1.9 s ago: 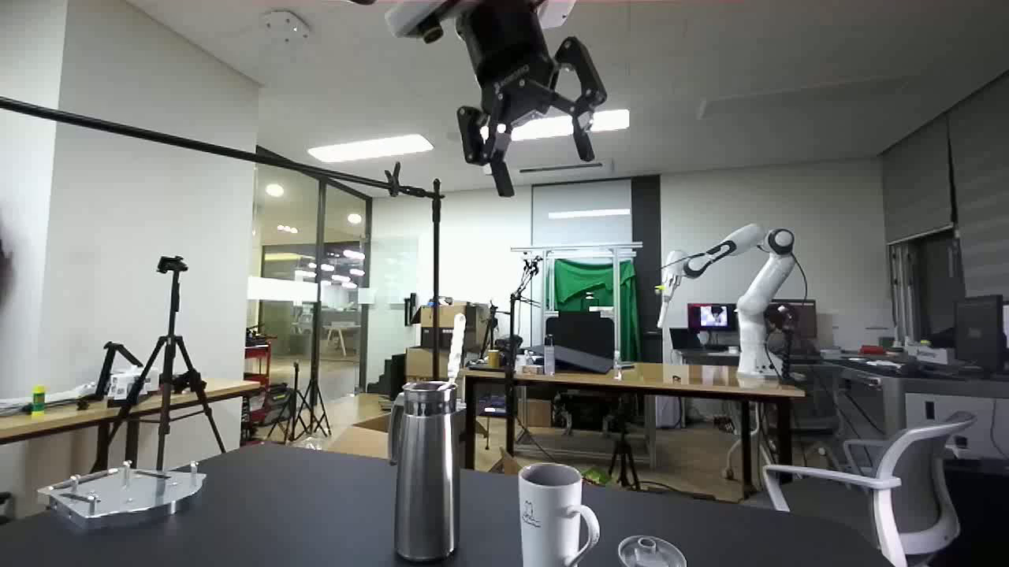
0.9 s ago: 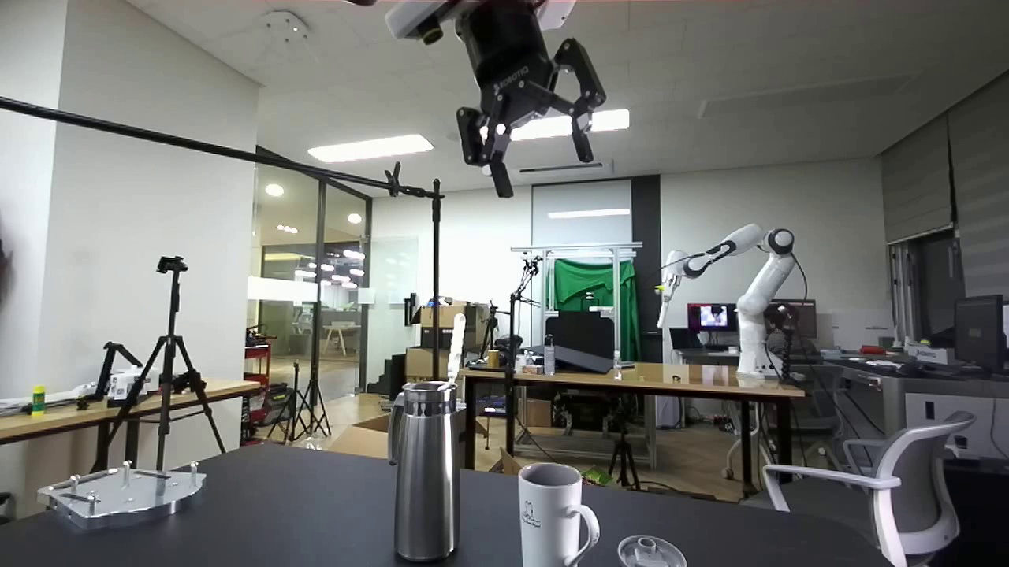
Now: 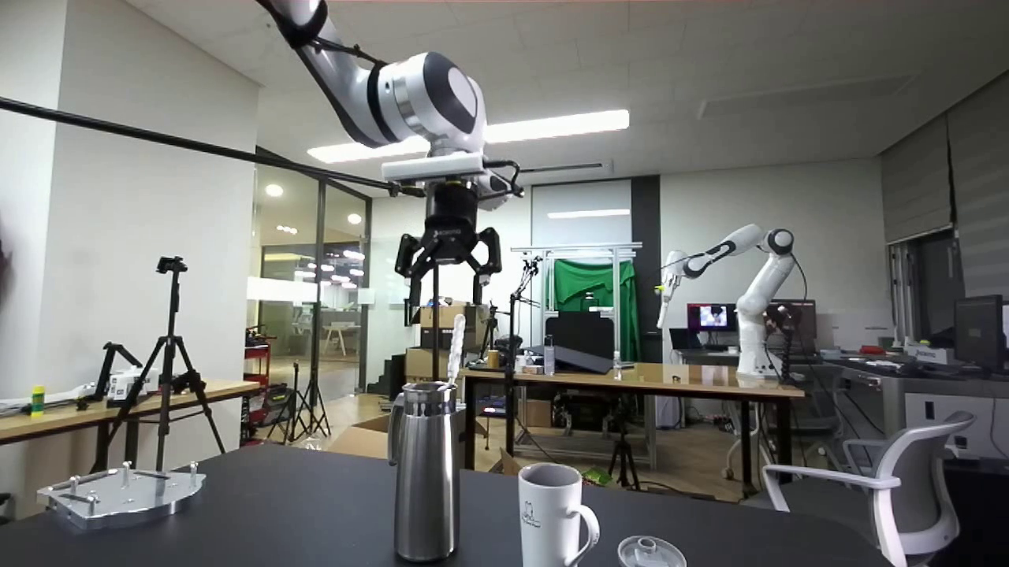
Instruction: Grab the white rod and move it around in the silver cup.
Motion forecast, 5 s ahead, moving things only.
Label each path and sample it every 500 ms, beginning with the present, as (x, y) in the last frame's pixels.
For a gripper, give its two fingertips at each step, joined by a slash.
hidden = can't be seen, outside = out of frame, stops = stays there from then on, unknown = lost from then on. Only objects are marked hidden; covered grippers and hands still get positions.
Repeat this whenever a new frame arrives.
white twisted rod: (437, 427) (437, 427) (437, 427) (437, 427) (437, 427) (437, 427) (437, 425) (436, 411) (432, 372) (438, 395) (444, 419)
gripper: (474, 304)/(416, 305) (480, 308)/(424, 309) (481, 308)/(428, 310) (484, 317)/(430, 318) (487, 334)/(436, 335) (475, 346)/(443, 347) (460, 350)/(452, 350) (456, 341)/(447, 341) (447, 296)/(439, 296) (453, 290)/(445, 291) (462, 349)/(453, 349)

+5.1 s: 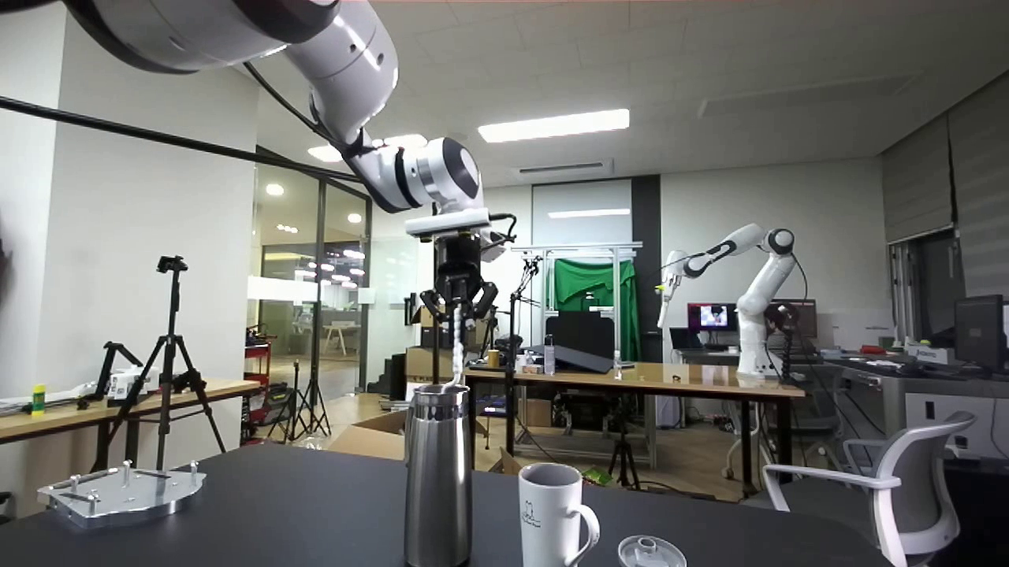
white twisted rod: (445, 422) (442, 362) (448, 403) (445, 397) (446, 386) (457, 412) (455, 378) (451, 374) (459, 420) (460, 436) (458, 438)
tall silver cup with handle: (438, 479) (438, 479) (438, 479) (441, 480) (441, 480) (450, 484) (457, 487) stops
gripper: (461, 345)/(453, 346) (450, 277)/(441, 279) (468, 329)/(460, 330) (464, 325)/(455, 326) (451, 277)/(442, 279) (476, 354)/(467, 356) (460, 296)/(451, 298) (459, 282)/(450, 284) (475, 357)/(466, 358) (463, 318)/(454, 319) (462, 311)/(453, 312)

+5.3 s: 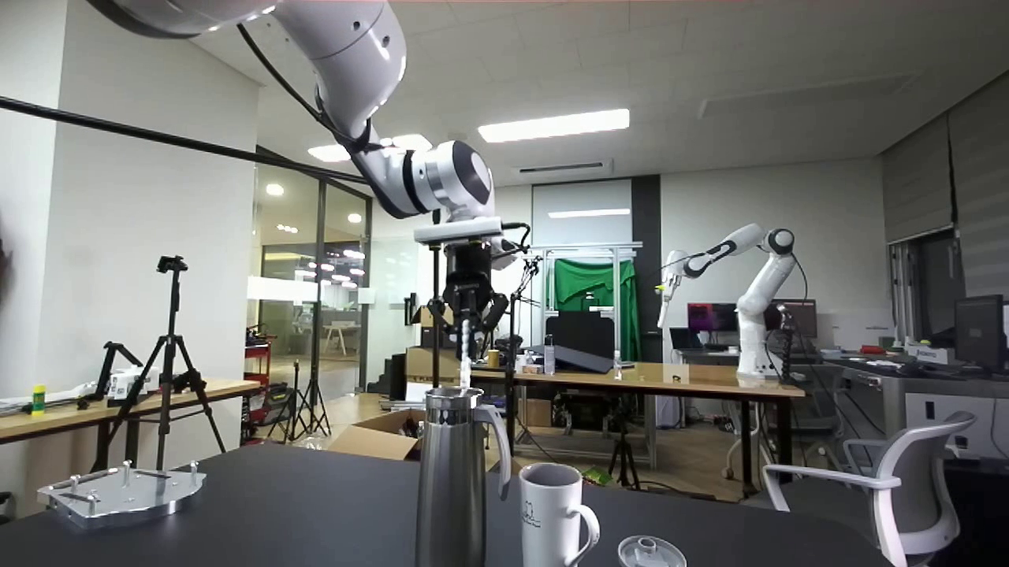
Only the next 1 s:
white twisted rod: (457, 439) (450, 399) (458, 414)
gripper: (469, 358)/(460, 358) (462, 317)/(453, 319) (462, 285)/(433, 290)

